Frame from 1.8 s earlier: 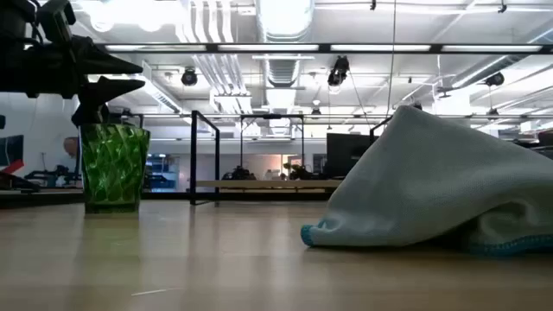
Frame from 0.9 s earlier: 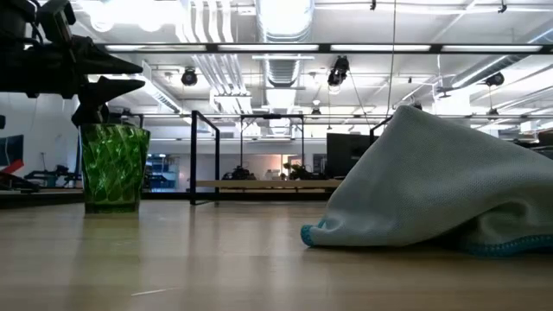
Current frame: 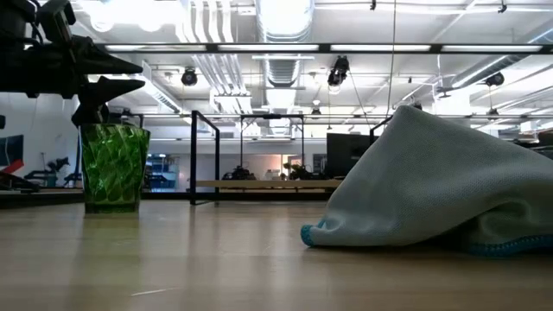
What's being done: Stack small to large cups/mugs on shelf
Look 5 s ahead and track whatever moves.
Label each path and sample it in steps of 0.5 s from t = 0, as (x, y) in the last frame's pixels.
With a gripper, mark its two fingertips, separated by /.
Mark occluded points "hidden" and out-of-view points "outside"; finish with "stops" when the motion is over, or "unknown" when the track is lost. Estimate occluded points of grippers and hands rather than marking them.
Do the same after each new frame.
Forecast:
left gripper: (143, 70)/(145, 83) (142, 62)/(144, 75) (140, 55)/(143, 68) (138, 48)/(142, 60) (123, 21)/(126, 29) (131, 0)/(135, 3) (130, 0)/(134, 6) (129, 0)/(132, 4) (125, 0)/(129, 5) (121, 0)/(124, 7) (120, 0)/(124, 8)

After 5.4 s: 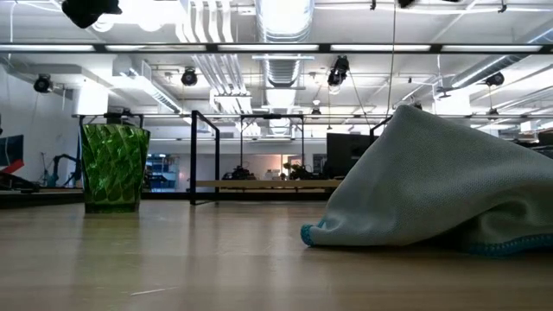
green textured glass: (114, 168) (114, 168) (114, 168) (114, 168) (125, 156) (153, 125) (223, 71) (227, 108) (232, 136) (231, 142) (229, 147)
left gripper: (118, 2)/(122, 12) (115, 70)/(120, 71) (115, 110)/(120, 110) (112, 129)/(118, 130) (122, 131)/(127, 126) (146, 102)/(150, 97) (221, 58)/(220, 52) (231, 99)/(232, 94) (233, 125)/(234, 121) (232, 132)/(233, 127) (230, 136)/(231, 132)
right gripper: (398, 3)/(403, 8) (409, 25)/(415, 31) (407, 33)/(413, 38) stops

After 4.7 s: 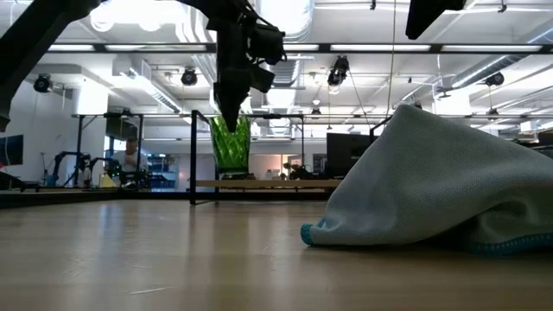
left gripper: (232, 134)/(232, 130) (229, 138)/(230, 134) (232, 140)/(228, 134) (241, 119)/(236, 113) (225, 46)/(221, 42) outside outside outside outside outside outside

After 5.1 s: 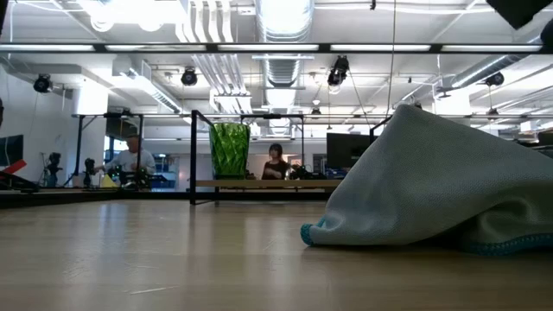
blue mug: hidden hidden (379, 5) (319, 36) (305, 93) (291, 123) (291, 134) (300, 140) (302, 144) (303, 148) (300, 152)
right gripper: outside outside outside outside (320, 84)/(323, 87) (305, 113)/(307, 115) (304, 124)/(306, 126) (312, 130)/(314, 132) (314, 133)/(316, 134) (315, 135)/(318, 137) (312, 139)/(318, 139)

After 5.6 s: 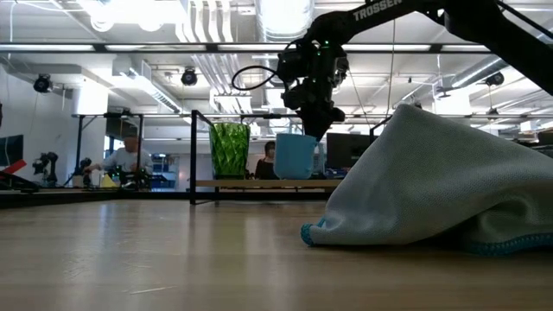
small clear cup: hidden hidden hidden hidden hidden hidden hidden hidden (431, 98) (405, 97) (362, 97)
right gripper: (309, 143)/(317, 142) (323, 115)/(330, 115) (336, 88)/(344, 89) (363, 69)/(370, 71) (441, 86)/(451, 87) (510, 106)/(523, 107) (539, 137)/(551, 138) (544, 157)/(551, 157) (473, 109)/(477, 110) (398, 75)/(402, 76) (358, 78)/(361, 79)

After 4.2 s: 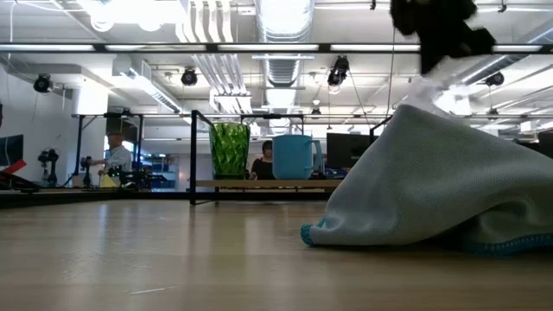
small clear cup: (431, 98) (388, 97) (361, 108) (360, 135) (359, 153) (356, 155) (353, 156) stops
right gripper: (422, 73)/(426, 75) (382, 76)/(385, 77) (356, 89)/(359, 90) (353, 118)/(355, 118) (348, 135)/(351, 135) (343, 137)/(346, 137) (339, 137)/(342, 137) (336, 137)/(343, 137) (336, 135)/(344, 136) (345, 109)/(352, 108) (353, 84)/(359, 81)

